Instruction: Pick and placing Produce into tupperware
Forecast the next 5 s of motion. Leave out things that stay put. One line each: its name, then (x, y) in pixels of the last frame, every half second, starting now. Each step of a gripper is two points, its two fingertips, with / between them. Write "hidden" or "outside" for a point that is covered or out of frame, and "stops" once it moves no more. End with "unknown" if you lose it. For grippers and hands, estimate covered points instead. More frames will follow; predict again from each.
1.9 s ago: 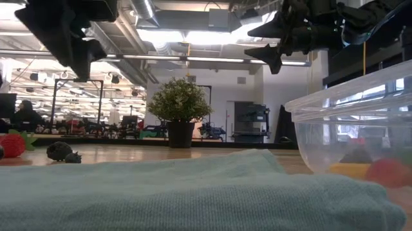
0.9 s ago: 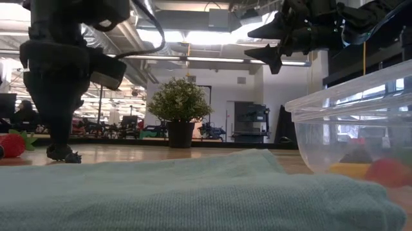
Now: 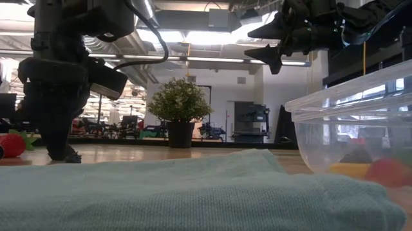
blackberry: (61, 151) (75, 138) (167, 47) hidden hidden hidden (324, 152) (332, 158) (337, 162) stops
robot's left gripper: (56, 163)/(54, 164) (78, 147)/(77, 147) (198, 59)/(198, 55) outside (349, 24)/(351, 13) (358, 43)/(363, 32) (341, 83)/(351, 73) (333, 70)/(346, 55) outside (155, 13)/outside (123, 41)/(124, 35)
robot's right gripper: (247, 35)/(244, 53) (248, 35)/(244, 53) (247, 36)/(244, 53) (247, 38)/(245, 55) (249, 49)/(248, 66) (251, 60)/(252, 77) (252, 64)/(254, 82) (256, 71)/(258, 88) (258, 75)/(260, 91) (258, 75)/(260, 90) (254, 71)/(256, 87)

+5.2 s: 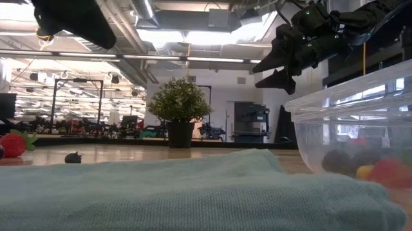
robot's left gripper: (113, 45)/(113, 42) (82, 70)/(82, 69) (63, 88)/(64, 81) (66, 77)/(66, 56) (80, 70)/(76, 43) (93, 62)/(96, 28) (95, 125)/(97, 113) (92, 124)/(91, 117) (95, 111)/(96, 102) (88, 153)/(90, 151) (87, 164)/(89, 167)

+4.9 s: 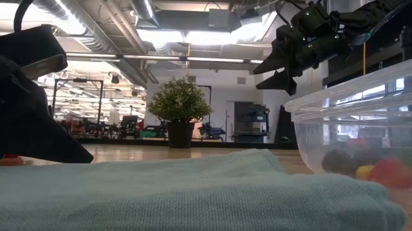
robot's left gripper: (88, 162)/(91, 165) (84, 165)/(84, 168) (84, 164)/(84, 165) (83, 146)/(84, 146) (145, 82)/(145, 78) outside (367, 41)/(369, 39) (384, 67)/(388, 62) outside outside (88, 13)/outside
robot's right gripper: (253, 73)/(256, 87) (253, 73)/(256, 87) (253, 73)/(256, 87) (253, 73)/(256, 87) (253, 72)/(255, 86) (254, 74)/(256, 88) (257, 79)/(260, 93) (259, 82)/(263, 96) (261, 84)/(264, 98) (260, 83)/(263, 97) (258, 80)/(261, 94)

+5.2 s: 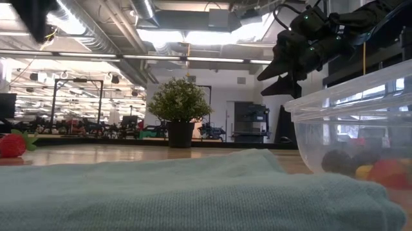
dark round berry: (0, 152) (0, 152) (0, 152) (0, 152) (0, 152) (0, 152) (33, 137) (124, 80) (187, 28) hidden hidden
robot's left gripper: (42, 43)/(30, 27) (32, 110)/(10, 95) (21, 124)/outside (15, 149)/outside outside outside (0, 157)/outside (160, 87)/(159, 83) outside (392, 24)/(407, 10) (397, 88)/outside
robot's right gripper: (257, 80)/(261, 94) (257, 83)/(261, 95) (257, 83)/(261, 95) (257, 83)/(261, 96) (257, 83)/(261, 96) (257, 83)/(261, 96) (257, 83)/(261, 96) (253, 77)/(257, 89) (254, 78)/(257, 89) (263, 91)/(267, 102) (266, 95)/(270, 106)

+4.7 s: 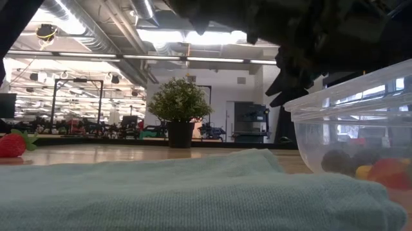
red strawberry with green leaves: (14, 144) (14, 144) (14, 144) (14, 144) (14, 144) (14, 144) (14, 144) (12, 145) (11, 145) (12, 146) (55, 122)
robot's left gripper: (401, 54)/outside (396, 83)/outside (389, 79)/(409, 66) (245, 24)/(255, 4) (98, 23)/(111, 13) (27, 89)/(44, 91) (3, 142)/(22, 146) (4, 157)/(22, 159) outside/(12, 159) outside/(2, 159) (6, 155)/(12, 156)

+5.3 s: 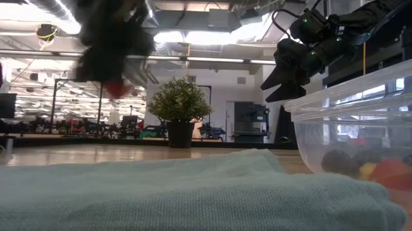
red strawberry with green leaves: (117, 86) hidden (399, 87) (398, 88) (398, 126) (399, 151) stops
robot's left gripper: (114, 102)/(119, 94) outside (402, 37)/outside (408, 102)/outside (407, 89)/outside outside (159, 26)/(161, 5) (99, 32)/(95, 12) (37, 77)/(29, 73) outside (1, 114)/outside
robot's right gripper: (261, 89)/(266, 101) (254, 78)/(259, 92) (257, 83)/(262, 96) (262, 89)/(266, 102) (262, 90)/(267, 102) (262, 90)/(266, 102) (262, 90)/(266, 102) (261, 88)/(266, 101) (260, 89)/(266, 101) (256, 86)/(263, 97) (256, 85)/(263, 98)

